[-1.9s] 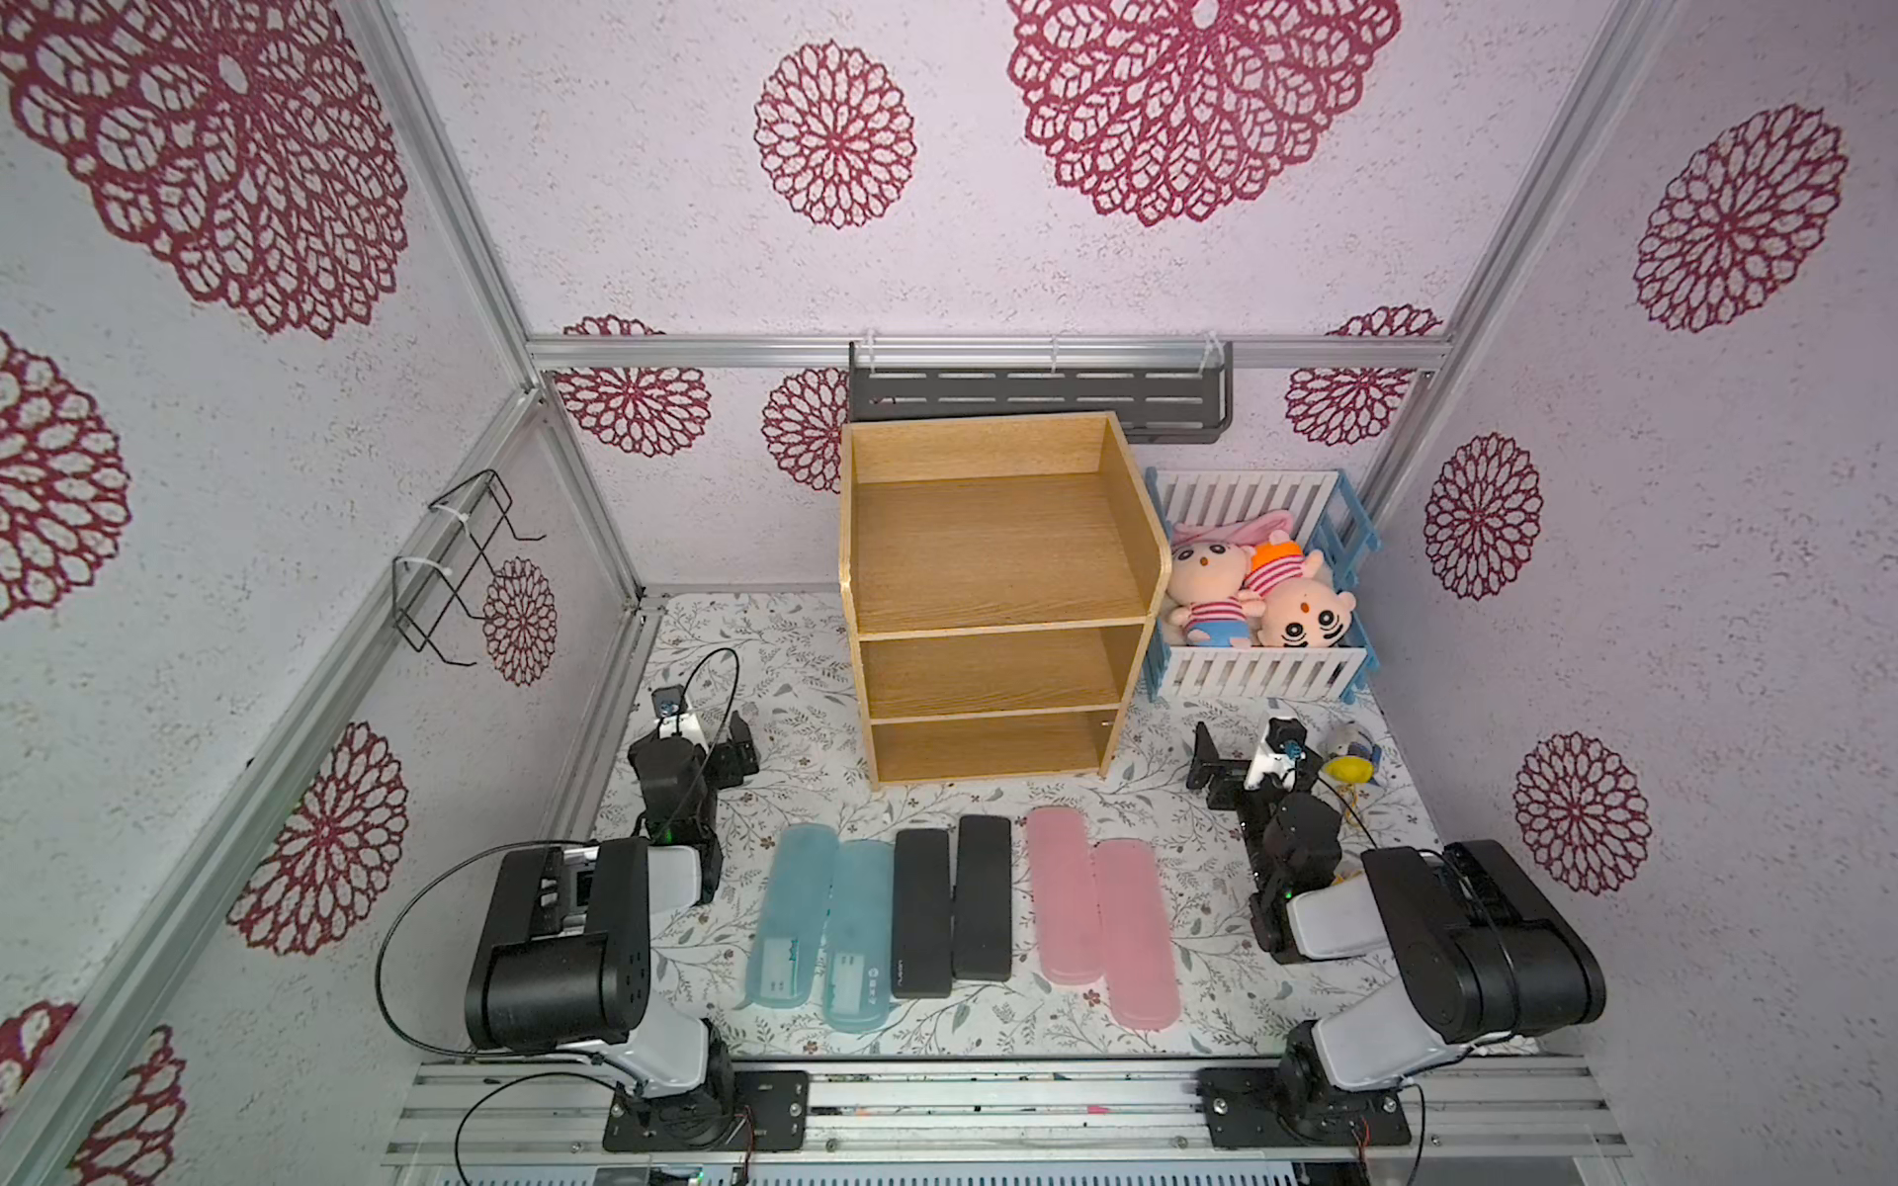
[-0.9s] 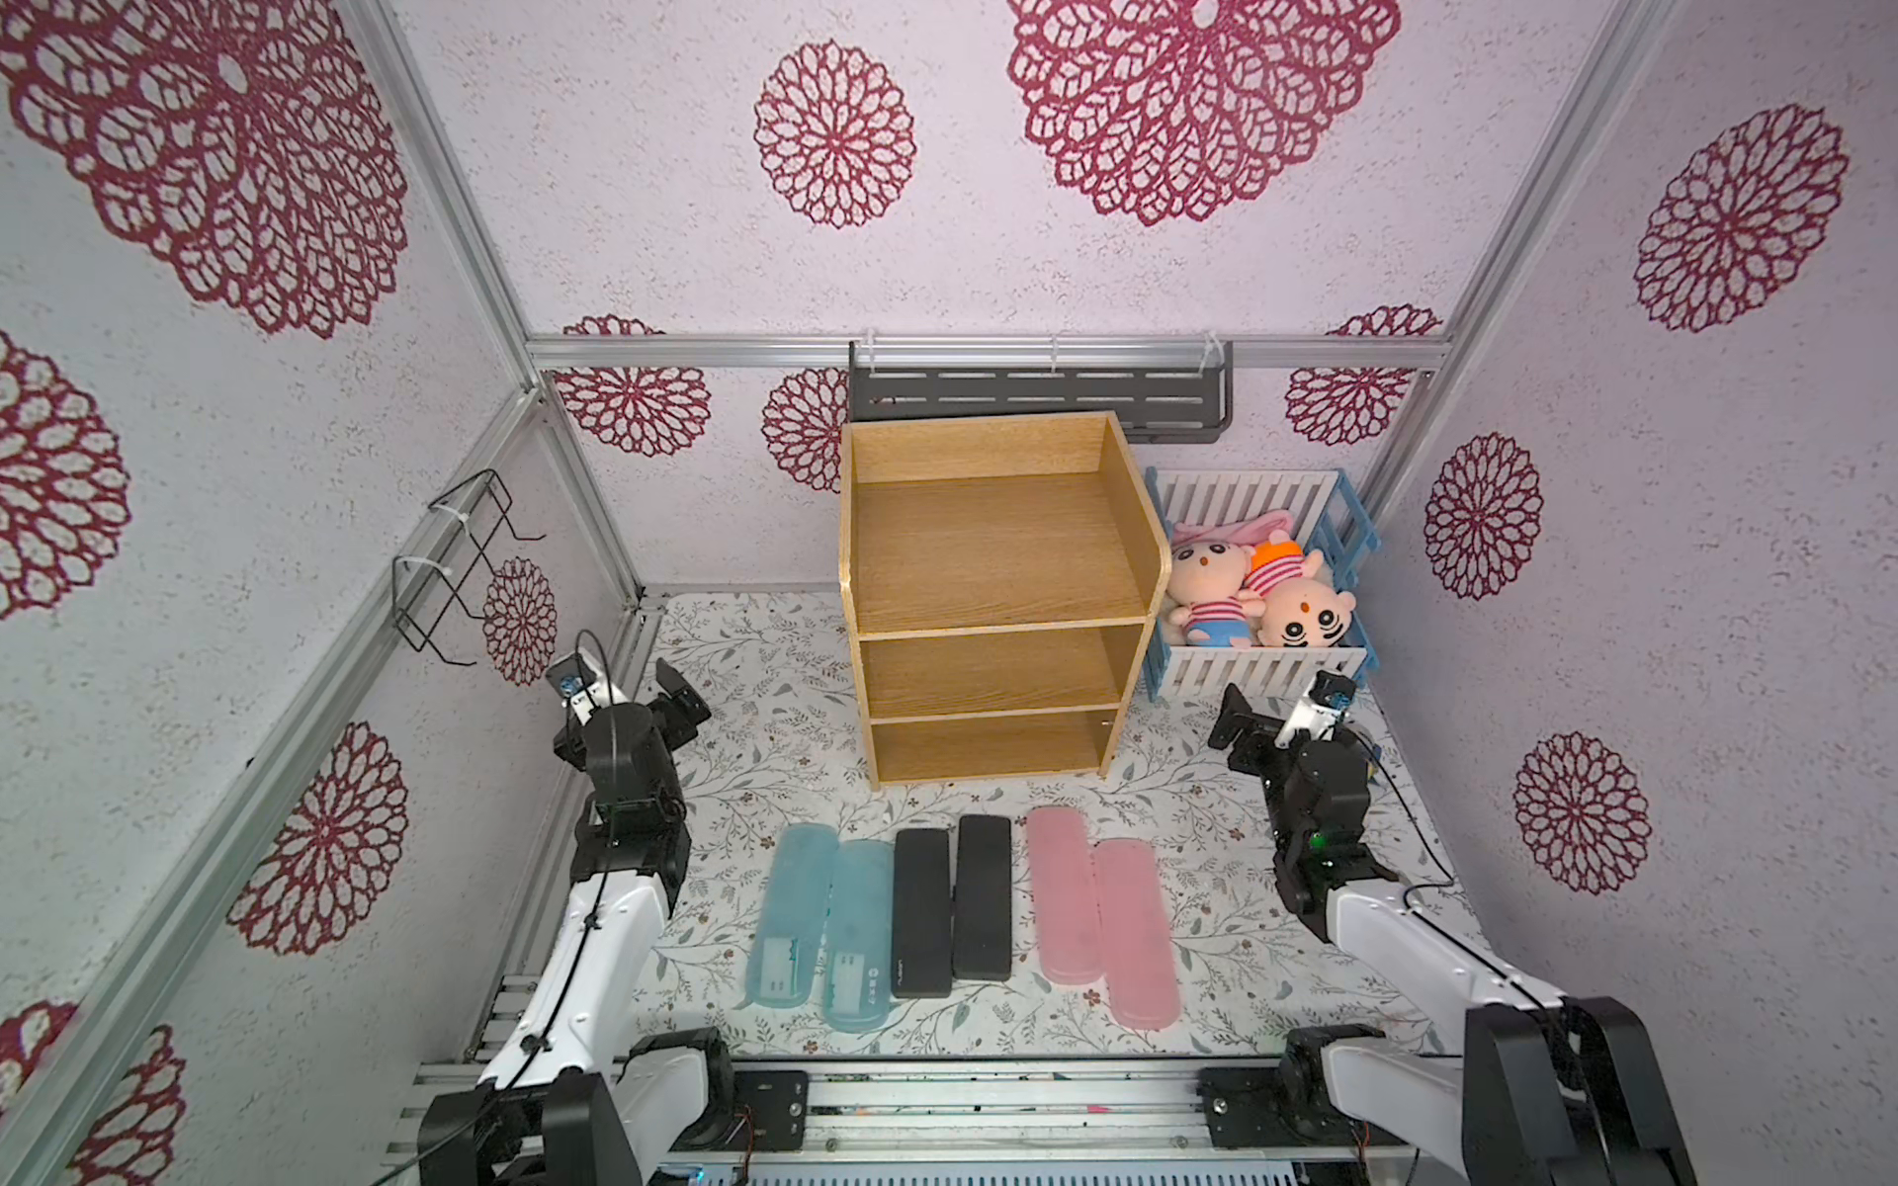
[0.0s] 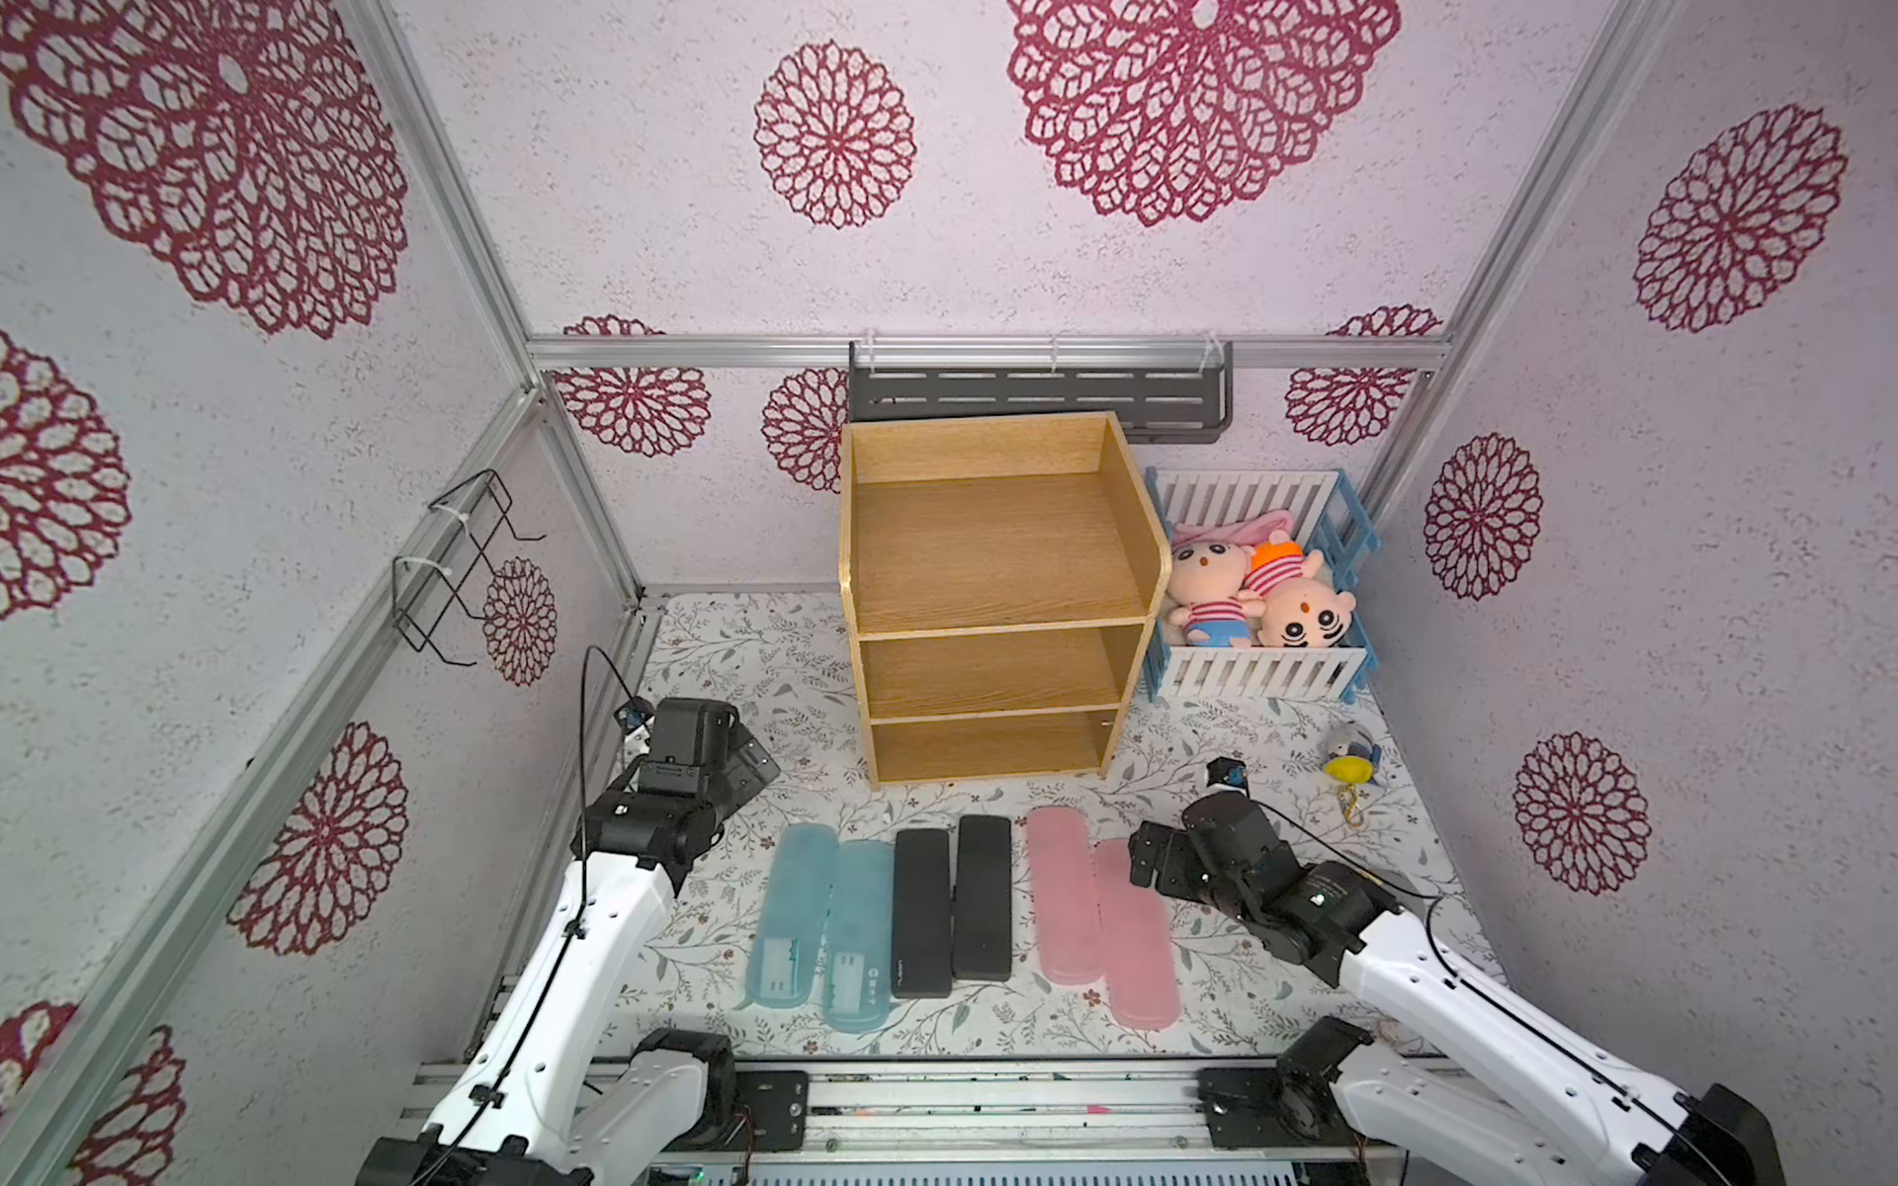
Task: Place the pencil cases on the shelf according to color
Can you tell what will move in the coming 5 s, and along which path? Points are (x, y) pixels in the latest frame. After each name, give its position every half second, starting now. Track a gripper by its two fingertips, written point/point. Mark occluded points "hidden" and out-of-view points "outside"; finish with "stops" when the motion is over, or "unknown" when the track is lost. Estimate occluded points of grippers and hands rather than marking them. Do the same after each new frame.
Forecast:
pink pencil case: (1133, 931) (1133, 931) (1133, 931) (1133, 931) (1141, 931) (1149, 931) (1157, 931) (1143, 921) (1106, 806) (1056, 623) (1028, 518)
robot's left gripper: (686, 807)/(751, 753) (742, 838)/(810, 793) (742, 846)/(808, 799) (741, 850)/(808, 803) (746, 855)/(811, 807) (744, 858)/(809, 810) (745, 857)/(811, 810) (747, 857)/(813, 810) (750, 813)/(815, 766) (763, 772)/(826, 724) (789, 759)/(849, 712)
robot's right gripper: (1131, 843)/(1205, 859) (1120, 901)/(1197, 917) (1112, 925)/(1190, 940) (1102, 931)/(1181, 945) (1118, 918)/(1197, 936) (1124, 942)/(1205, 958) (1112, 975)/(1190, 988) (1119, 977)/(1186, 989) (1034, 915)/(1102, 912) (1000, 715)/(1071, 706) (1004, 573)/(1073, 568)

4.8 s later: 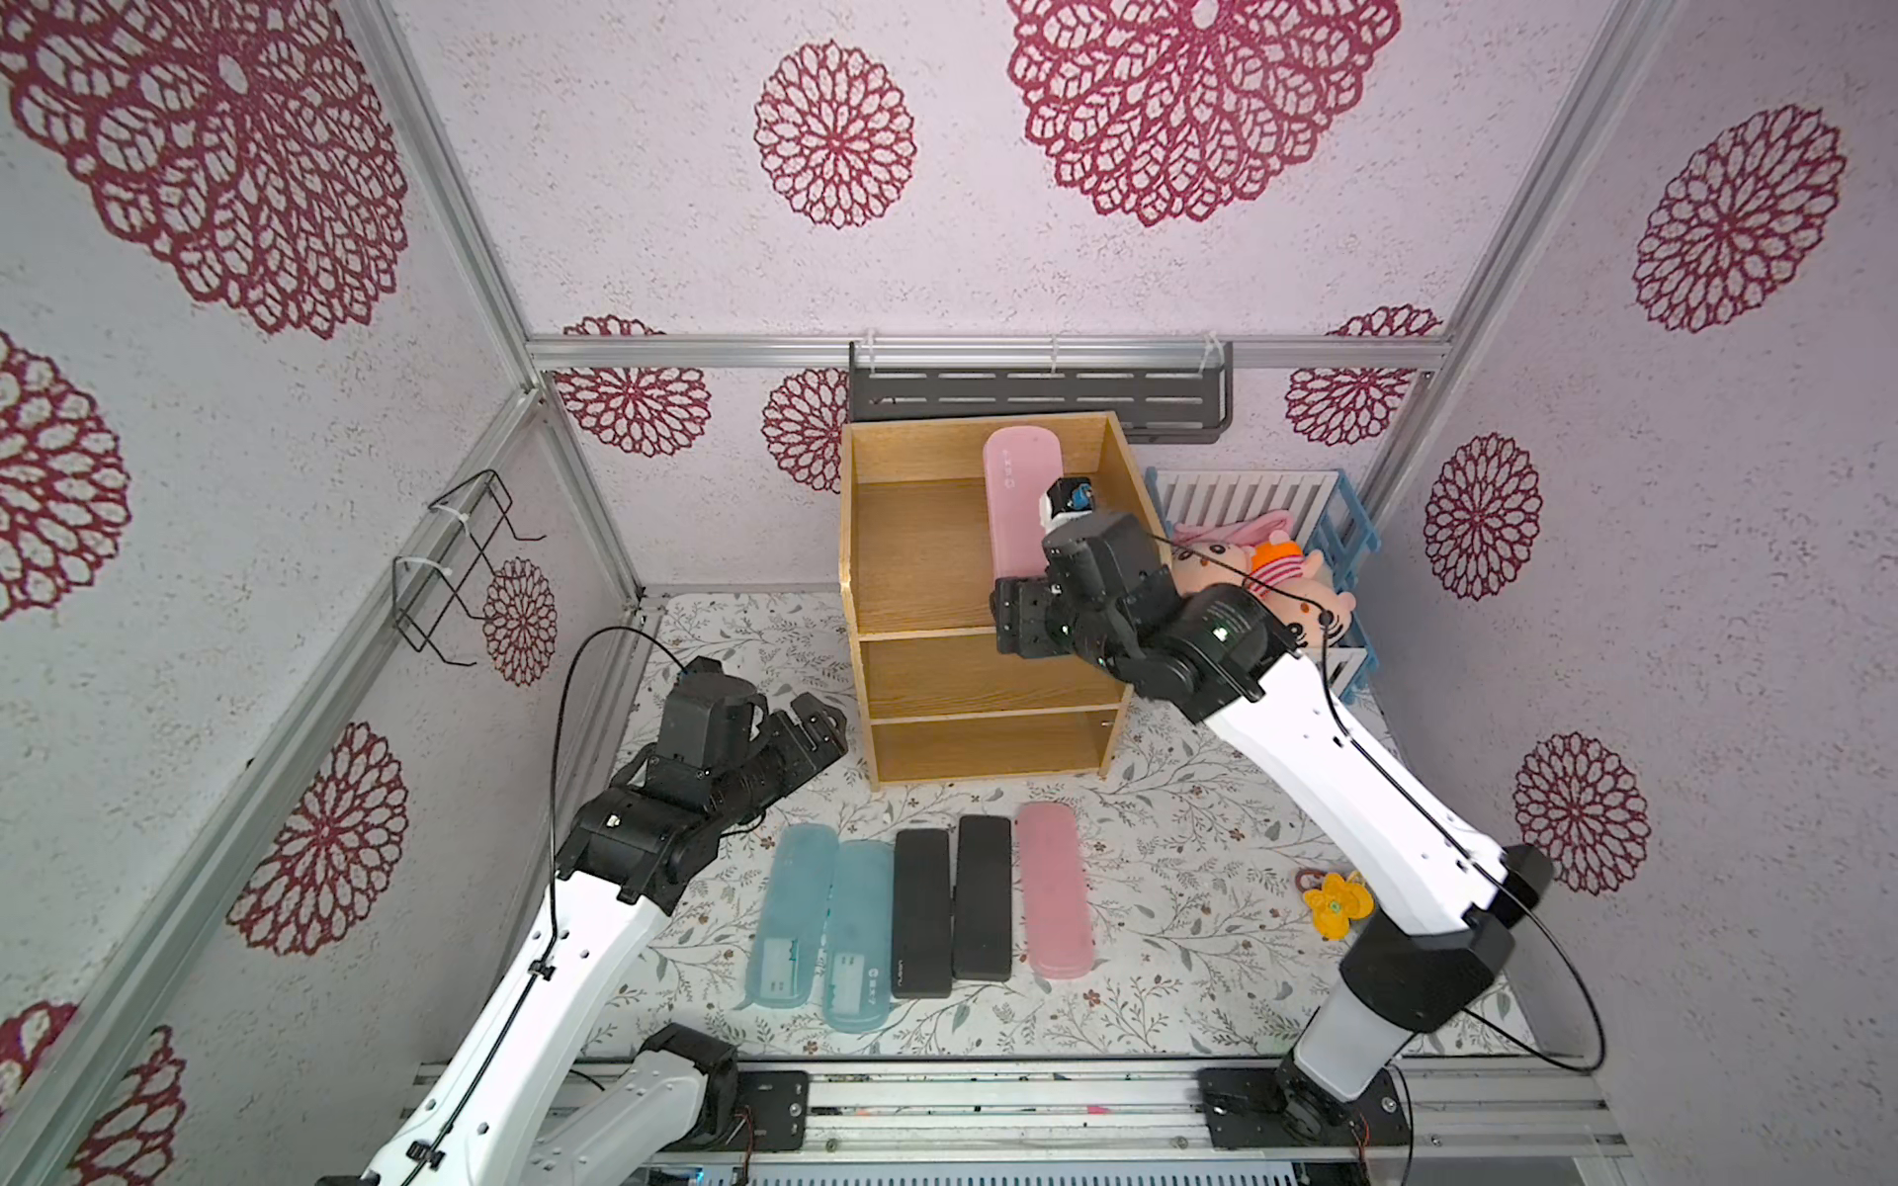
pink pencil case: (1026, 513) (1031, 525) (1036, 537) stops
robot's left gripper: (781, 764)/(842, 717) (807, 757)/(866, 713) (819, 762)/(880, 720) (832, 773)/(895, 733) (793, 792)/(861, 751) (769, 846)/(840, 807) (766, 867)/(834, 824) (785, 859)/(850, 816) (791, 857)/(855, 815) stops
robot's right gripper: (997, 599)/(1069, 593) (1005, 570)/(1088, 564) (1021, 551)/(1081, 547) (1039, 588)/(1087, 585) (1023, 612)/(1113, 599) (1045, 929)/(1125, 913) (1034, 946)/(1112, 939) (1024, 956)/(1101, 947) (1038, 958)/(1115, 951) stops

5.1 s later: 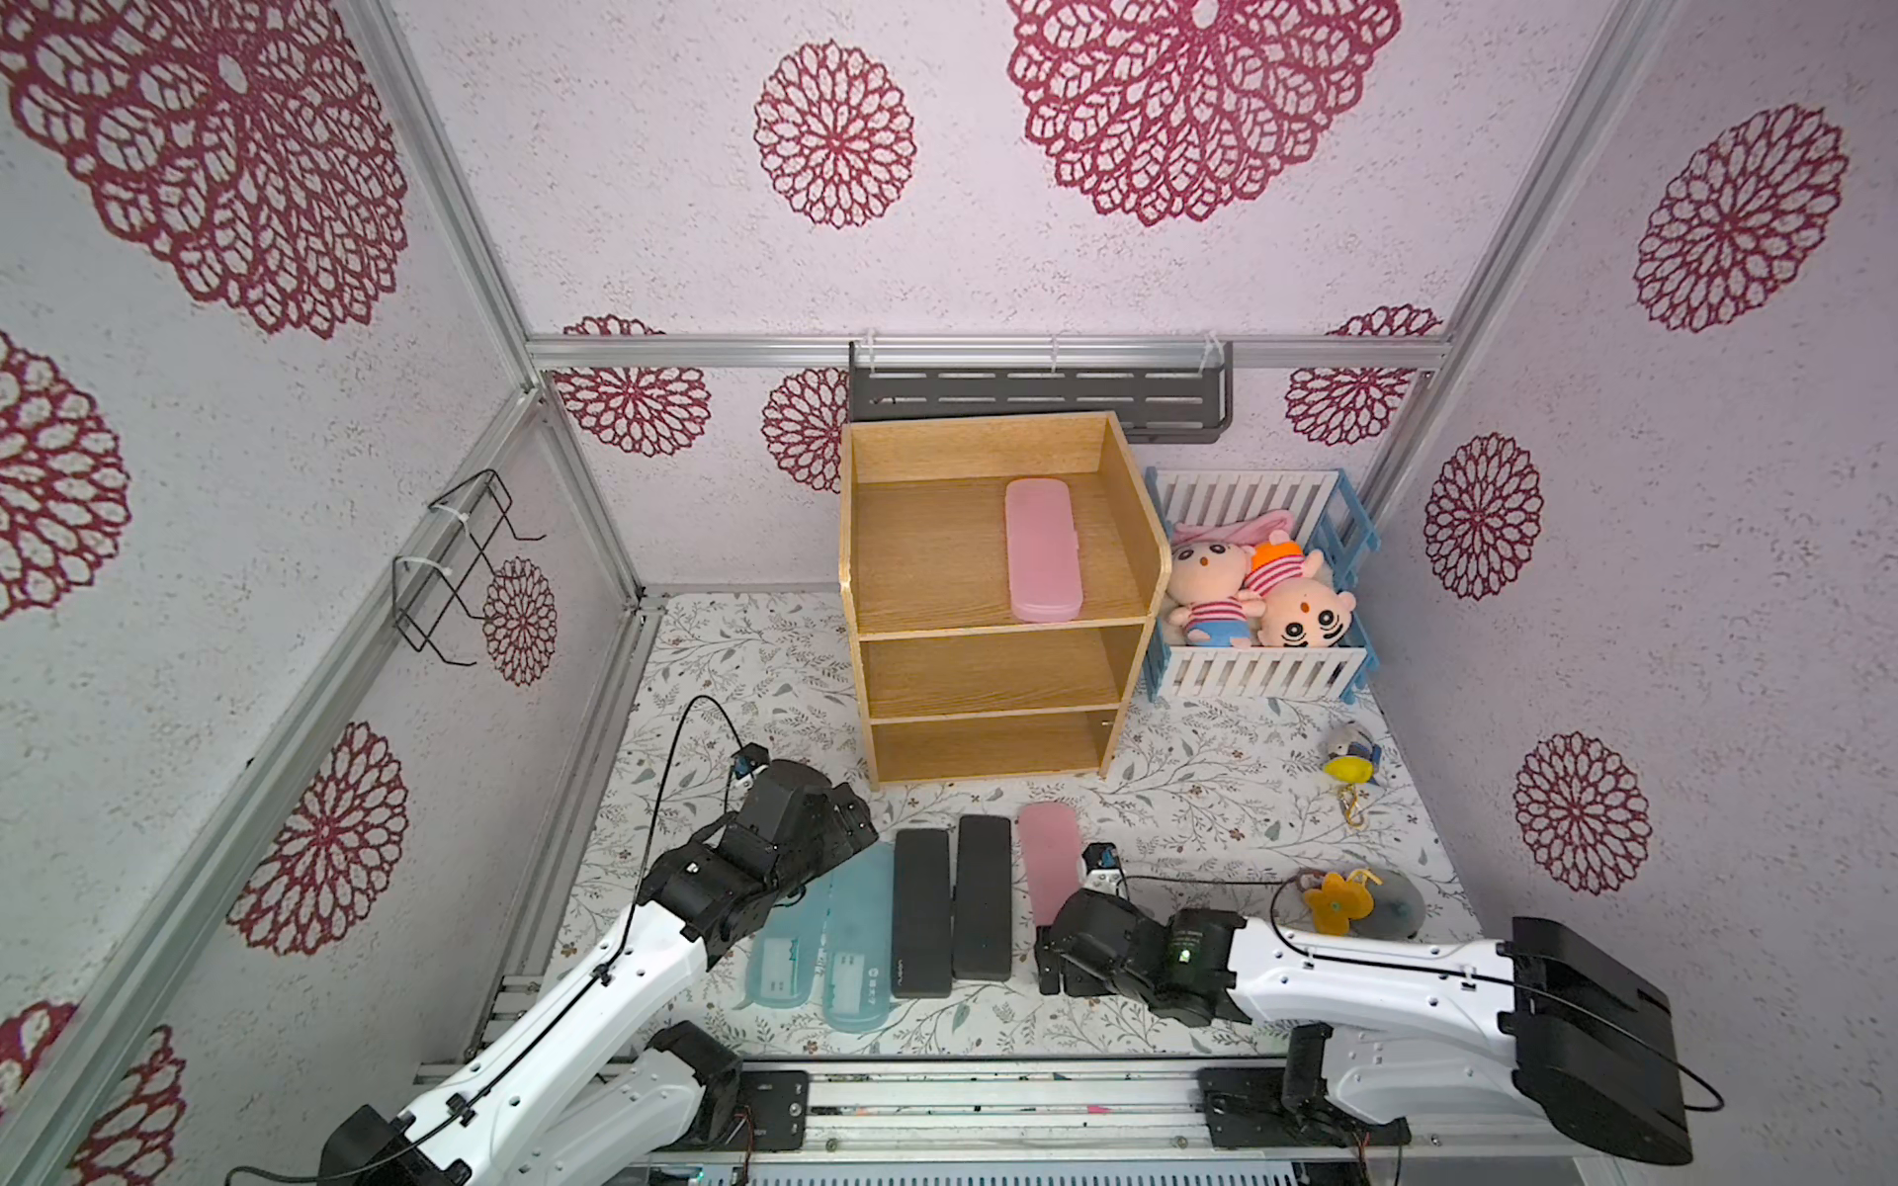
pink pencil case: (1056, 887) (1056, 887) (1066, 888) (1073, 887) (1074, 886) (1088, 907) (1087, 905) (1082, 892) (955, 821) (926, 614) (902, 527)
robot's left gripper: (801, 850)/(865, 809) (803, 850)/(868, 809) (797, 848)/(862, 807) (791, 839)/(857, 798) (791, 838)/(857, 797) (793, 848)/(859, 808) (795, 849)/(860, 809) (788, 844)/(854, 804) (760, 812)/(825, 766) (749, 790)/(816, 745) (762, 786)/(829, 745)
robot's right gripper: (1038, 952)/(1114, 949) (1033, 952)/(1109, 948) (1060, 955)/(1122, 955) (1051, 943)/(1111, 938) (1074, 958)/(1135, 953) (1068, 981)/(1147, 973) (1067, 972)/(1133, 965) (1061, 959)/(1124, 954) (946, 907)/(1011, 882) (912, 656)/(985, 649) (870, 592)/(948, 590)

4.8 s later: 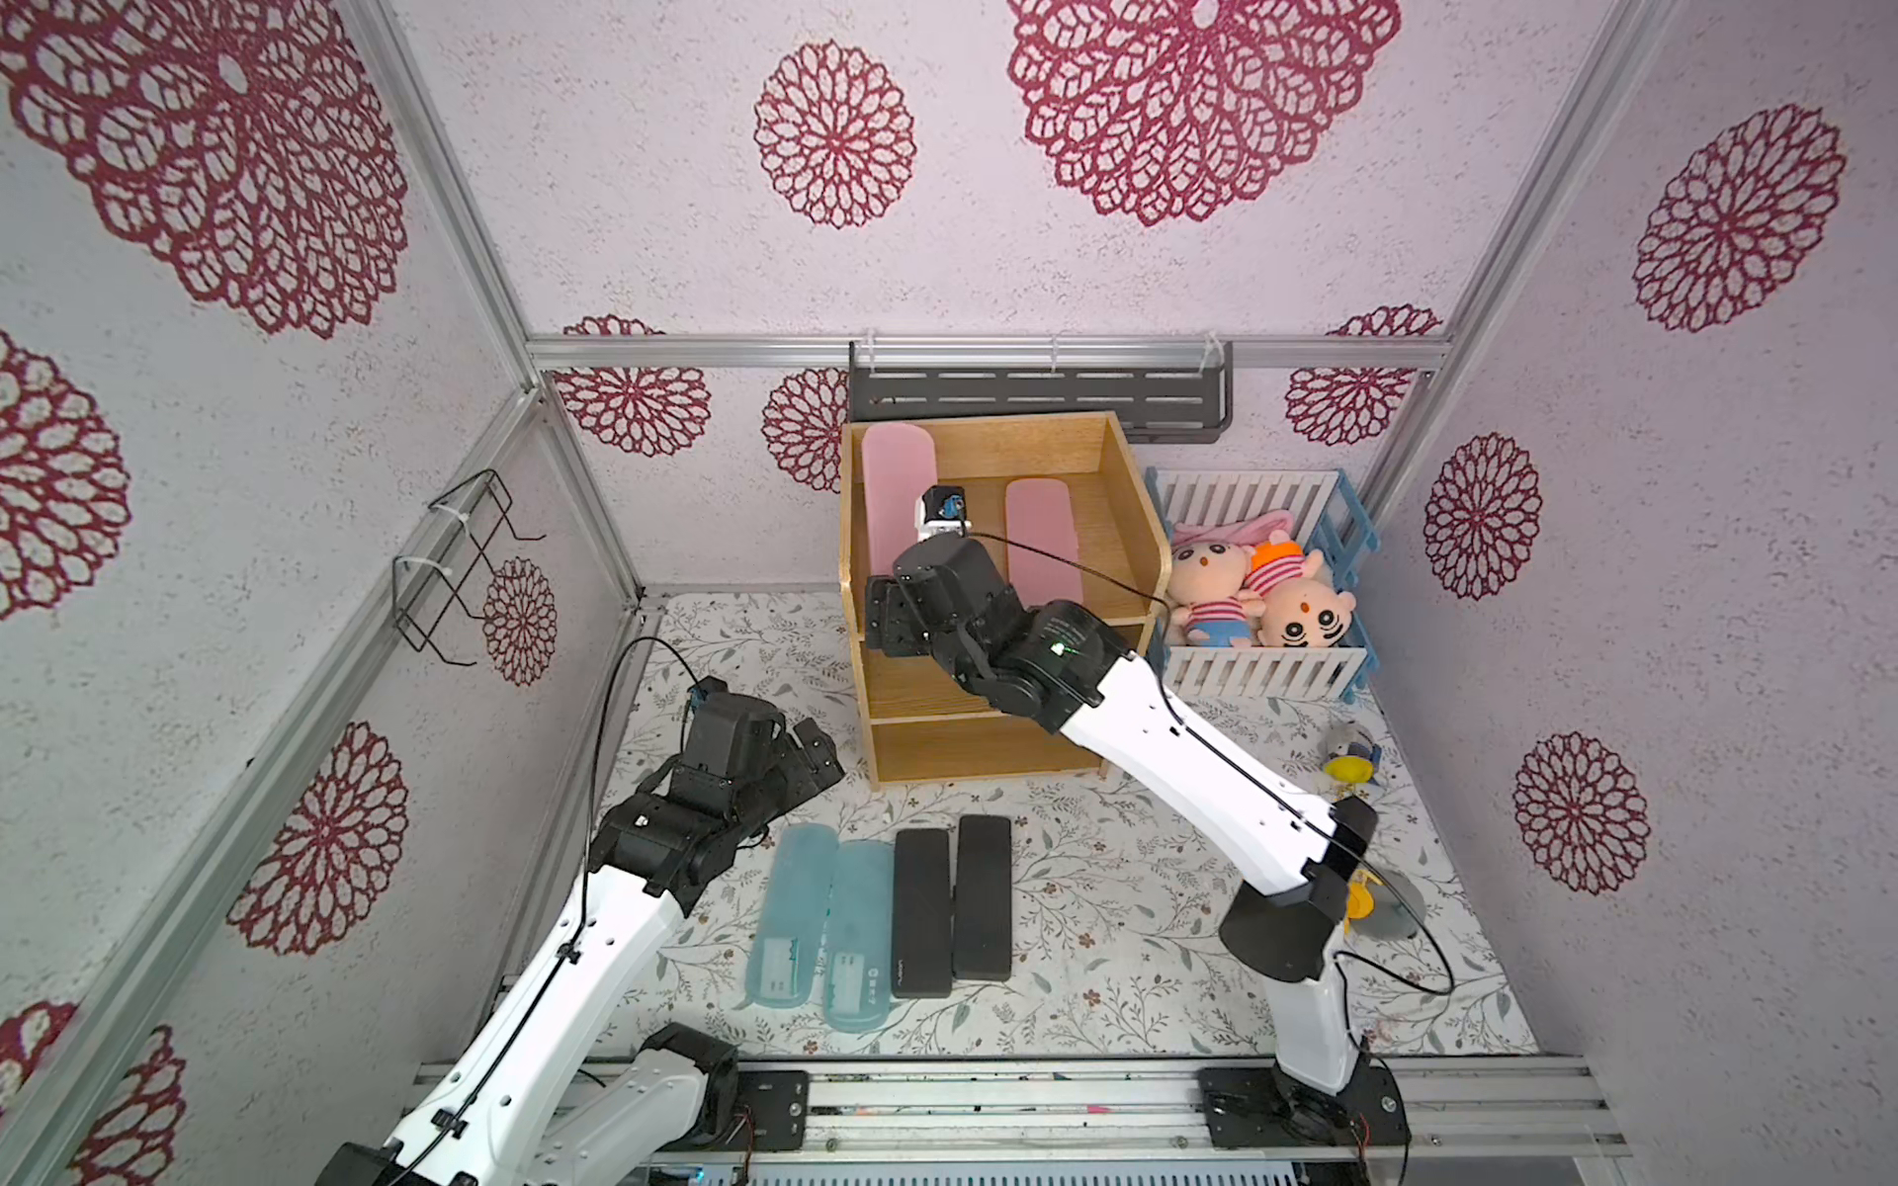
pink pencil case: (902, 513) (902, 549) stops
black pencil case: (982, 895) (982, 895) (982, 895) (982, 895) (982, 895) (982, 895) (982, 895) (982, 895) (989, 895) (1017, 893) (1023, 892)
robot's left gripper: (762, 785)/(829, 743) (760, 789)/(828, 748) (769, 835)/(836, 793) (752, 867)/(818, 821) (760, 885)/(823, 836) (774, 873)/(834, 824) (779, 871)/(838, 822) (777, 872)/(837, 823) stops
robot's right gripper: (873, 588)/(943, 587) (866, 595)/(951, 590) (910, 721)/(1000, 696) (999, 896)/(1074, 884) (964, 924)/(1036, 913) (952, 927)/(1024, 916) (1007, 930)/(1081, 921) (965, 912)/(1038, 904) (952, 915)/(1025, 906) (1012, 927)/(1087, 920) (1024, 946)/(1097, 928)

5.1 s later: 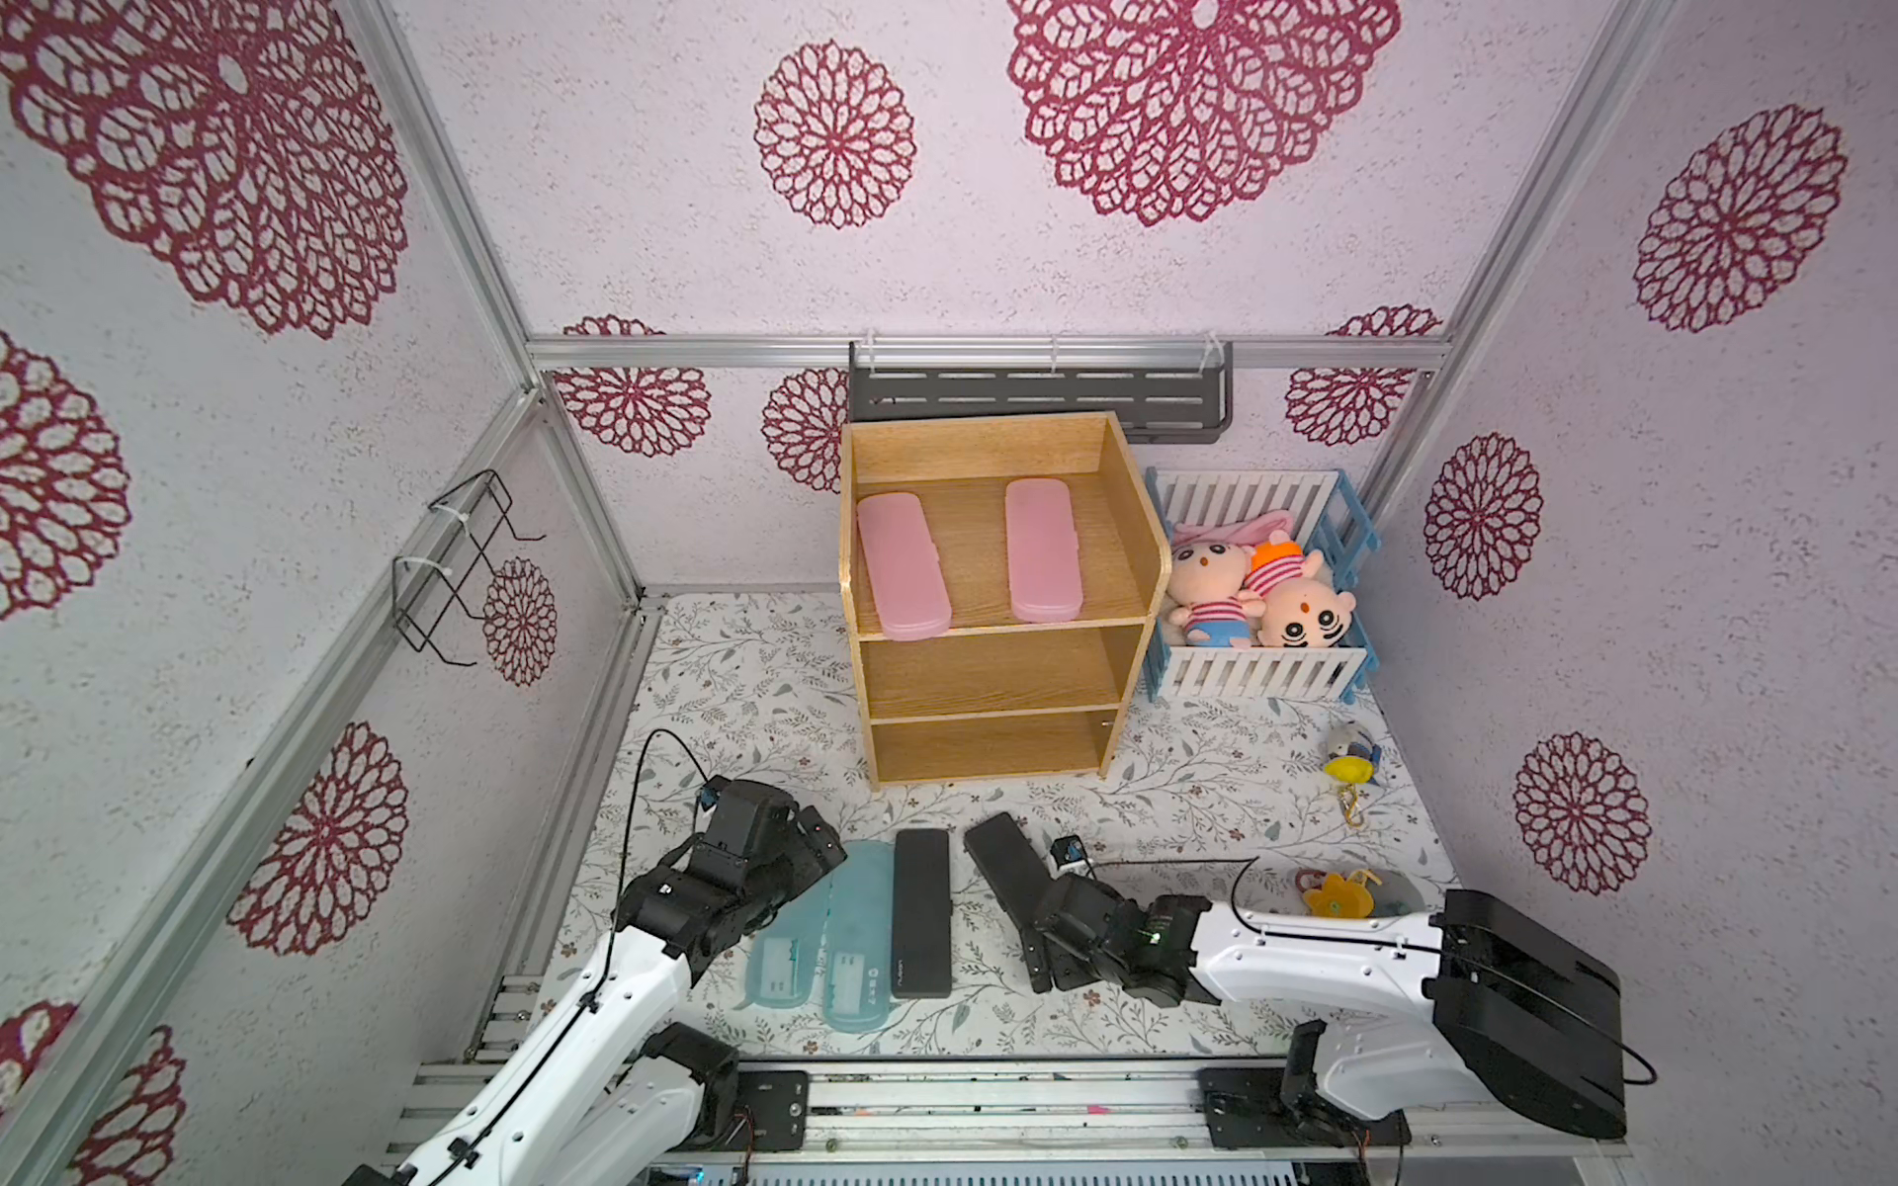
black pencil case: (1023, 892) (1026, 886) (1057, 856) (1048, 768) (1041, 704) (1033, 683) (1038, 690) (1038, 691) (1029, 652) stops
robot's left gripper: (775, 884)/(835, 836) (774, 882)/(835, 833) (773, 880)/(835, 831) (774, 877)/(835, 828) (781, 863)/(842, 815) (787, 858)/(848, 812) (774, 853)/(838, 808) (762, 865)/(828, 821) (756, 879)/(824, 835) (742, 853)/(816, 817) (691, 827)/(775, 795)
robot's right gripper: (1027, 952)/(1099, 932) (1021, 953)/(1074, 934) (1050, 929)/(1103, 914) (1034, 829)/(1094, 823) (1024, 746)/(1084, 747) (1009, 721)/(1088, 723) (1053, 748)/(1118, 751) (1046, 795)/(1075, 794) (1023, 734)/(1056, 733) (988, 799)/(1060, 789) (932, 902)/(1007, 891)

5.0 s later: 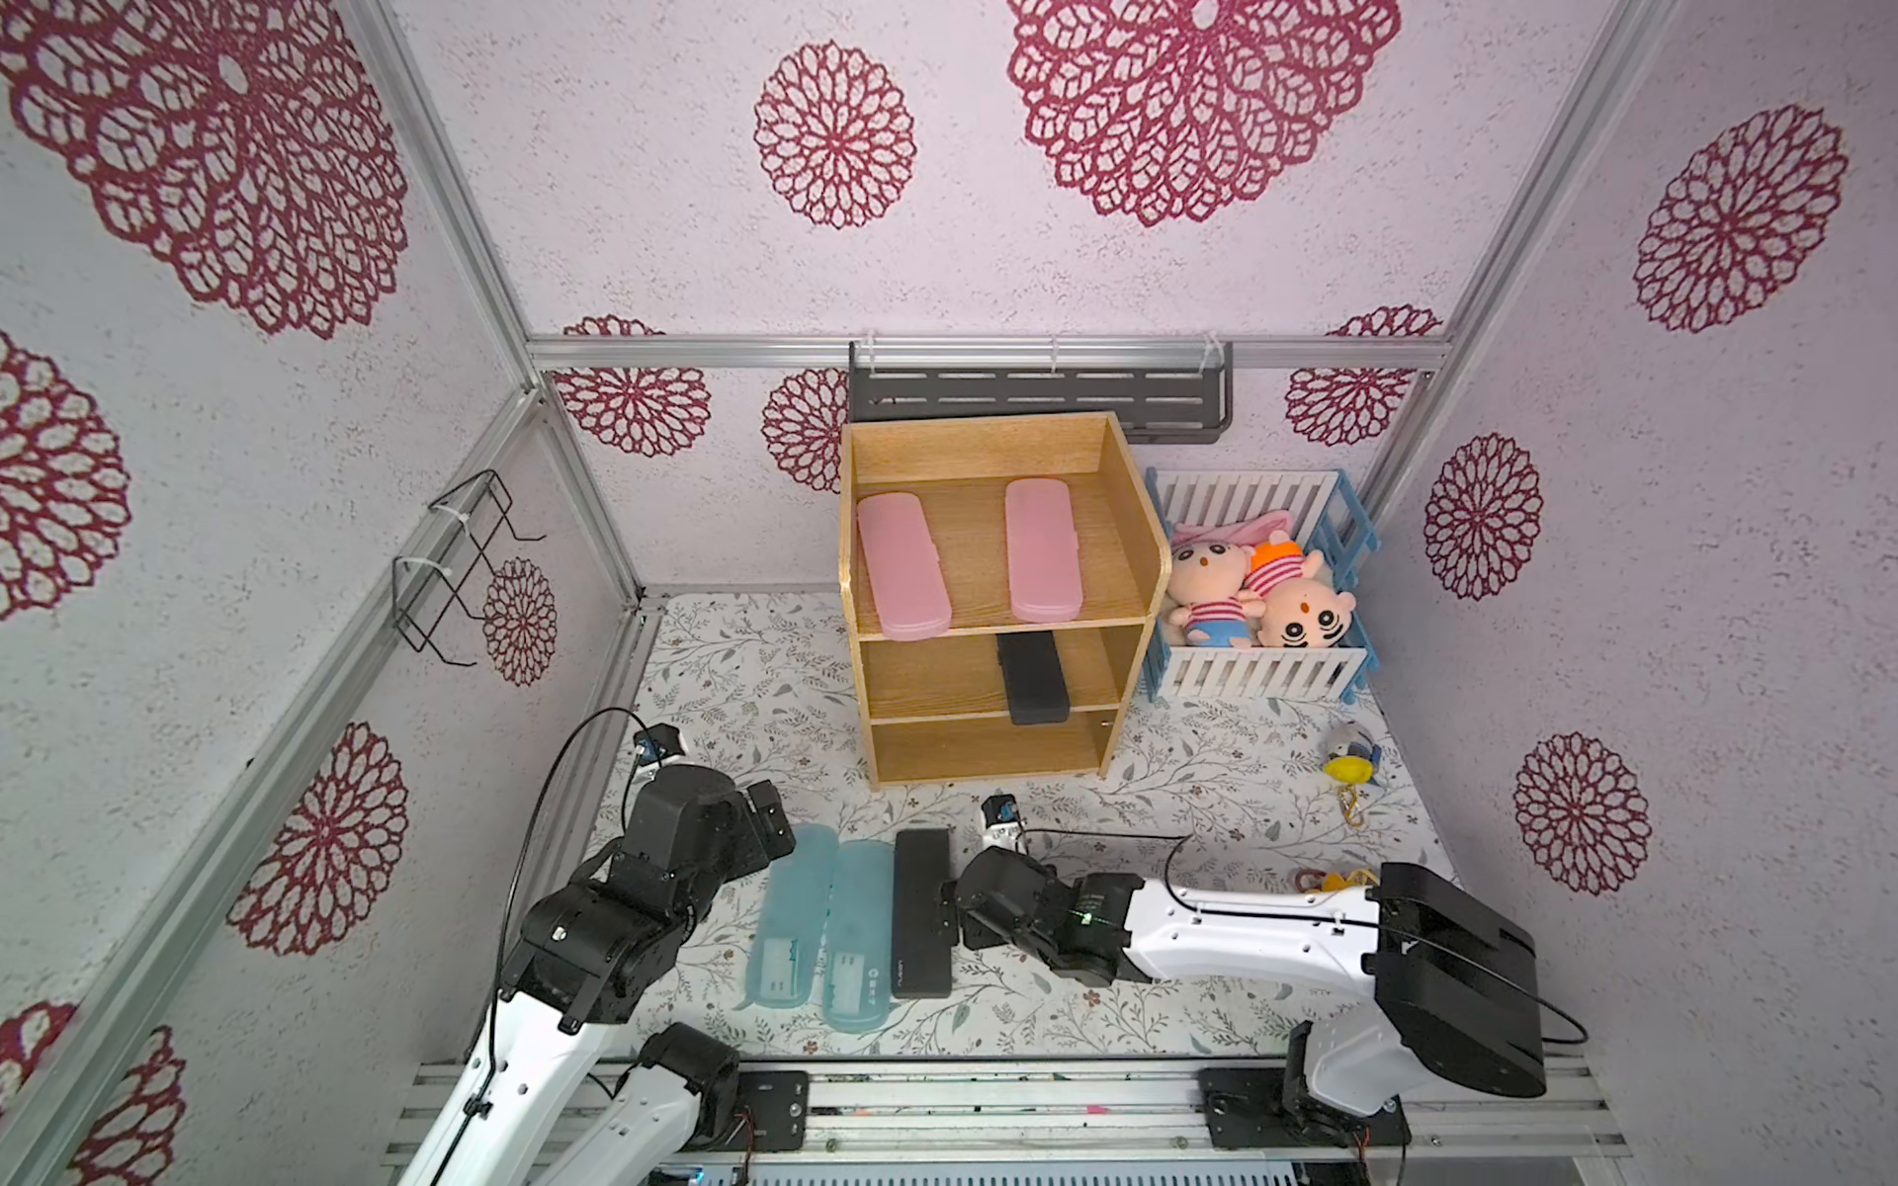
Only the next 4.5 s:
black pencil case: (922, 910) (922, 910) (922, 910) (922, 910) (922, 910) (922, 910) (925, 910) (973, 901) (977, 899) (992, 874)
robot's right gripper: (934, 898)/(1009, 887) (914, 948)/(990, 931) (892, 956)/(968, 938) (900, 953)/(976, 937) (929, 944)/(1004, 927) (897, 944)/(973, 925) (898, 954)/(974, 934) (969, 961)/(1043, 940) (964, 956)/(1029, 933) (989, 948)/(1046, 932)

